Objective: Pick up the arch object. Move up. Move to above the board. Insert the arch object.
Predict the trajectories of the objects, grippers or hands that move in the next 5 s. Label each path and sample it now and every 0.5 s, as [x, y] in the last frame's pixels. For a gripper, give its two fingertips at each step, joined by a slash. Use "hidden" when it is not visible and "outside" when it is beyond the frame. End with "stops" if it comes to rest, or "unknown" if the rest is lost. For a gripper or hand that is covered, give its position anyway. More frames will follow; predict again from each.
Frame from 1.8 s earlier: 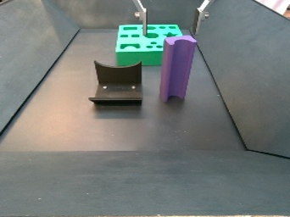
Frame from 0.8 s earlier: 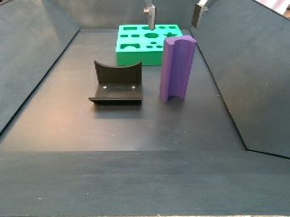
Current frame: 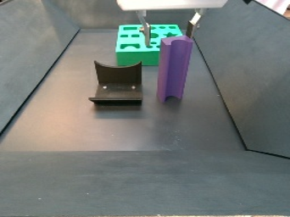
purple arch-shaped peg: [174, 68] [173, 69] [170, 69] [170, 69] [171, 64] [174, 54] [181, 36] [188, 20] [186, 11] hidden hidden
gripper: [150, 45]/[185, 42] [153, 58]/[187, 53] [162, 57]/[178, 55] [163, 57]/[178, 54] [163, 57]/[179, 55] [166, 38]/[182, 36] [173, 18]/[191, 16] outside outside outside outside

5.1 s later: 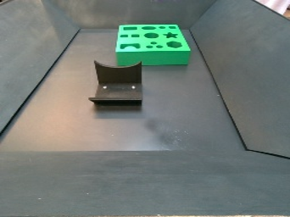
purple arch-shaped peg: hidden hidden hidden hidden hidden hidden [141, 14] [141, 14] [140, 15] [132, 18] [131, 19]
gripper: outside outside outside outside outside outside outside outside outside outside [121, 4]/[134, 3]

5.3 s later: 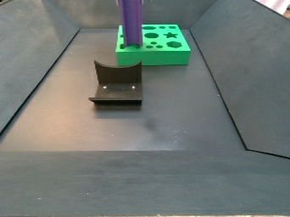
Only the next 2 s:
purple arch-shaped peg: [132, 20] [134, 22] [135, 26] [136, 30] [132, 34]
gripper: [123, 4]/[136, 4] [122, 8]/[136, 7] [128, 15]/[141, 15] [130, 21]/[142, 22] [127, 23]/[139, 25]

